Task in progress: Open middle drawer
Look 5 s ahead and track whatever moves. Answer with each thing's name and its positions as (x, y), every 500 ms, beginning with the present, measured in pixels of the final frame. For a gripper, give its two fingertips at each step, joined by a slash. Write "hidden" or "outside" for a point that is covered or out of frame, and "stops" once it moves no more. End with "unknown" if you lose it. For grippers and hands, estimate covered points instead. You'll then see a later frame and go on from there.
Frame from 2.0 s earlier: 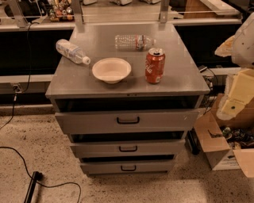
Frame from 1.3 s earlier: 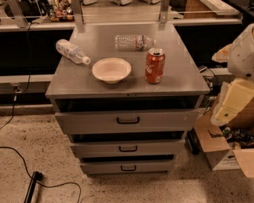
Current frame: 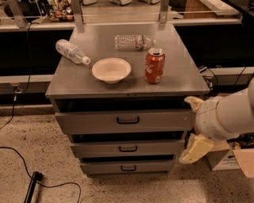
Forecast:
robot gripper: (185, 100)/(181, 161) (178, 104)/(175, 163) (172, 109)/(170, 166) (171, 125)/(172, 179) (169, 133)/(176, 185) (166, 135)/(174, 184) (168, 138)/(175, 182) (168, 140)/(176, 184) (166, 140)/(173, 182) (164, 138)/(170, 179) (163, 135)/(169, 174)

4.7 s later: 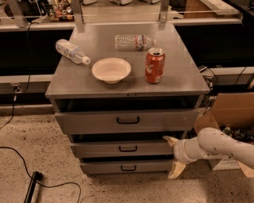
gray drawer with black handle: (128, 146) (128, 146) (128, 146) (128, 146) (128, 146) (128, 148) (128, 151) (128, 153) stops
robot gripper: (163, 137)/(169, 178) (163, 134)/(169, 173) (163, 134)/(168, 168) (163, 136)/(166, 163) (164, 137)/(166, 160) (165, 140)/(166, 158) (166, 146)/(168, 159) (167, 147)/(170, 165) (167, 136)/(173, 172) (167, 138)/(173, 176) (169, 146)/(174, 177)

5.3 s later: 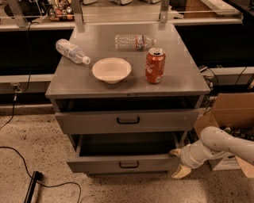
gray drawer with black handle: (128, 154) (128, 159) (129, 161) stops
robot gripper: (169, 152)/(173, 177) (171, 166)/(172, 174) (171, 170)/(172, 174) (170, 170)/(171, 174) (169, 170)/(171, 174) (170, 170)/(171, 175) (170, 170)/(171, 175) (168, 165)/(175, 180) (167, 160)/(178, 186) (166, 157)/(179, 187) (168, 155)/(177, 181)

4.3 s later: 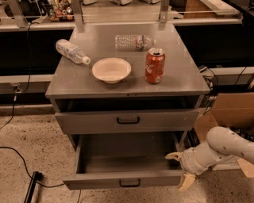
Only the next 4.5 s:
gray drawer with black handle: (129, 162) (129, 162) (129, 162) (129, 162) (129, 162) (129, 162) (129, 162) (129, 163) (129, 167) (129, 167)
robot gripper: (166, 157)/(180, 190) (167, 156)/(178, 183) (169, 154)/(176, 177) (169, 153)/(173, 170) (166, 153)/(169, 161) (164, 153)/(165, 156) (160, 157)/(161, 160) (155, 164)/(156, 167) (154, 170)/(156, 173) (161, 169)/(163, 174)

